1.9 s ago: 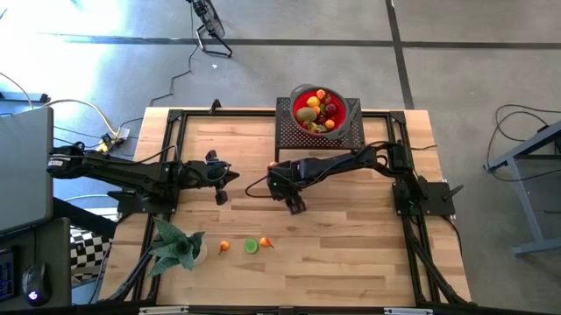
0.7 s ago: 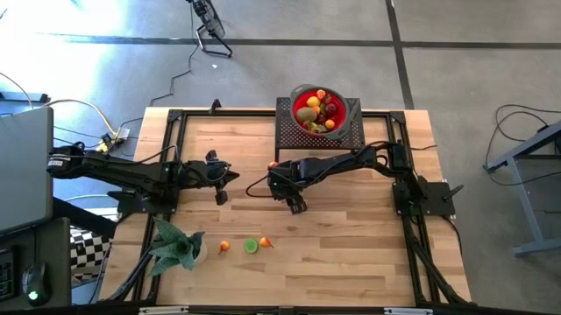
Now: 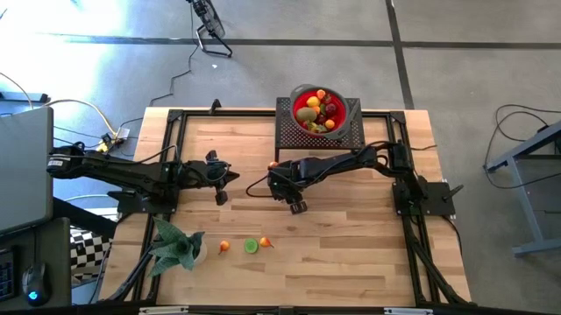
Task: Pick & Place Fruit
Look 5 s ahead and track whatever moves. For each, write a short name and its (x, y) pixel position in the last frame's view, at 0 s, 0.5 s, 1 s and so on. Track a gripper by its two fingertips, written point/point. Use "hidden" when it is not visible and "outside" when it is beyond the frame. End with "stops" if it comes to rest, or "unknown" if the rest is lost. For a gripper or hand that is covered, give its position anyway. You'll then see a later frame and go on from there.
robot's right gripper: (286, 198)/(284, 191) (287, 189)/(285, 181) (292, 162)/(292, 153) (305, 131)/(308, 123) (318, 116)/(321, 109) (325, 117)/(327, 110) (325, 116)/(331, 104) (329, 125)/(330, 121) (321, 154)/(321, 154) (322, 169)/(322, 169) (340, 160)/(340, 160)

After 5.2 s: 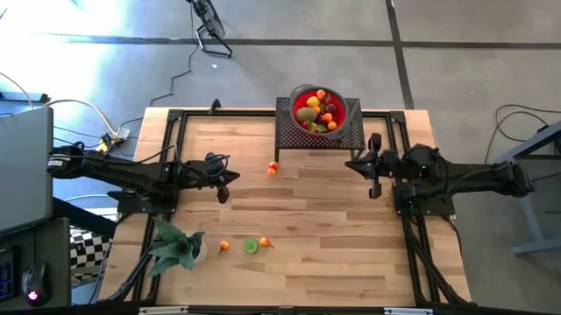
robot's left gripper: (240, 175)/(240, 175) (241, 174)/(241, 174) (250, 168)/(250, 168) (261, 171)/(261, 171) (268, 173)/(268, 174) (263, 166)/(273, 173) (263, 167)/(274, 175) stops
robot's right gripper: (345, 162)/(345, 162) (349, 170)/(349, 170) stops

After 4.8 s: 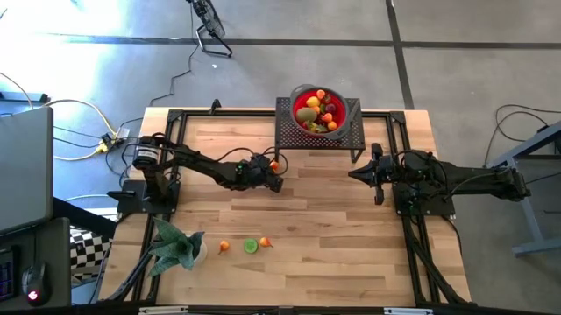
yellow-orange cherry: (272, 171) (272, 171) hidden hidden hidden hidden (268, 168) (278, 155) (288, 140) (297, 125) (303, 113)
robot's left gripper: (265, 168)/(278, 175) (266, 168)/(278, 175) (266, 168)/(278, 174) (267, 169)/(276, 174) (267, 171)/(275, 175) (262, 173)/(268, 176) (265, 168)/(270, 172) (280, 153)/(283, 159) (284, 141)/(287, 148) (299, 121)/(303, 127) (306, 99)/(311, 104)

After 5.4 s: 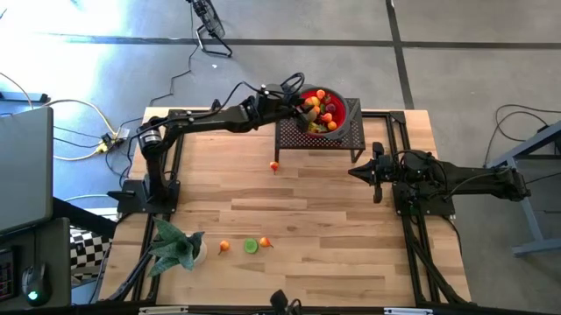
robot's left gripper: (309, 100)/(313, 105) (308, 100)/(313, 106) (306, 96)/(314, 105) (299, 93)/(307, 103) (294, 109)/(298, 116) (287, 134)/(288, 136) (266, 161)/(266, 162) (261, 173)/(261, 173) (261, 178)/(262, 178) (255, 173)/(267, 177) (261, 170)/(277, 175)

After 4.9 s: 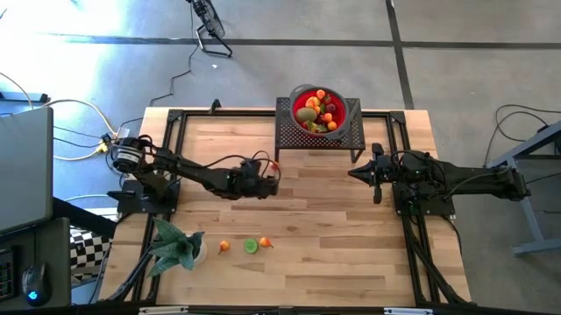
robot's left gripper: (259, 172)/(275, 177) (267, 167)/(283, 172) (268, 167)/(283, 172) (267, 165)/(282, 170) (266, 162)/(282, 167) (267, 162)/(282, 167) (267, 163)/(282, 167) (269, 164)/(280, 167) (271, 165)/(279, 167) stops

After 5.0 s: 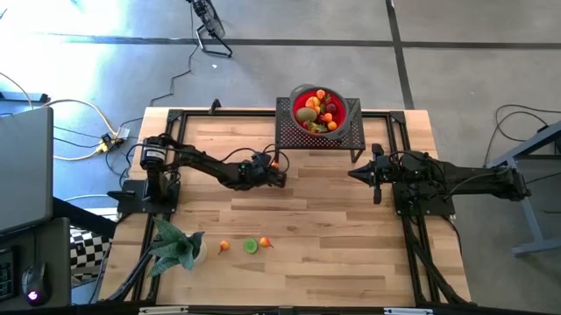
orange-red cherry: (274, 166) (276, 163) (277, 160) (288, 141) (298, 121) (311, 106) (312, 106) (314, 111) (317, 117) (319, 122) (319, 122)
robot's left gripper: (272, 168)/(278, 170) (271, 165)/(277, 168) (276, 159)/(281, 163) (285, 145)/(289, 150) (294, 121)/(298, 126) (311, 105)/(315, 110) (310, 106)/(315, 111) (310, 104)/(318, 114) (306, 104)/(313, 115) (303, 129)/(305, 134) (288, 180)/(288, 180)

